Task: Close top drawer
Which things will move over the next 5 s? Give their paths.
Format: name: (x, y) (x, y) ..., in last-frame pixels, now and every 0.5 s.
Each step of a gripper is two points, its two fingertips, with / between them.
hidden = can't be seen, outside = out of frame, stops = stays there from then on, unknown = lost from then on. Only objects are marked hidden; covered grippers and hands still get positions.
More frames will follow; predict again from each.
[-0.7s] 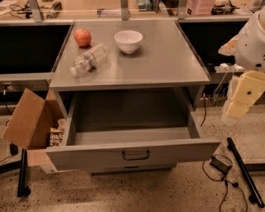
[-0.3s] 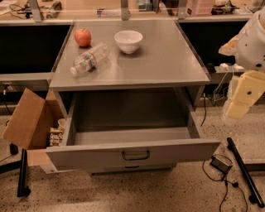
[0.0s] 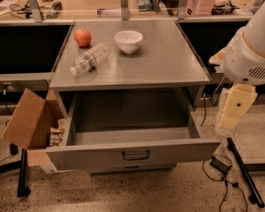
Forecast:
gray top drawer: (132, 127) (132, 127) (132, 127) (132, 127) (132, 127) (132, 127) (132, 127) (132, 127) (132, 126) (132, 124) (131, 117)
robot gripper with yellow fingers: (210, 61)/(222, 132) (186, 97)/(201, 157) (177, 124)/(189, 167) (175, 147)/(182, 171) (174, 171)/(175, 175) (171, 168)/(172, 172) (168, 165)/(169, 169) (167, 162)/(167, 169) (167, 159)/(168, 175) (167, 152)/(169, 185) (167, 140)/(170, 181)

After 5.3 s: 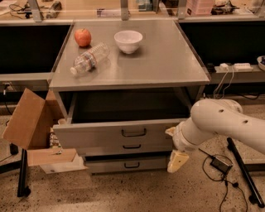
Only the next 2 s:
gray top drawer: (131, 112) (131, 111) (130, 109) (130, 107) (130, 106)
robot gripper with yellow fingers: (166, 132)/(170, 171) (166, 134)/(168, 151) (168, 132)/(169, 135) (167, 129)/(169, 135) (167, 126)/(170, 142)

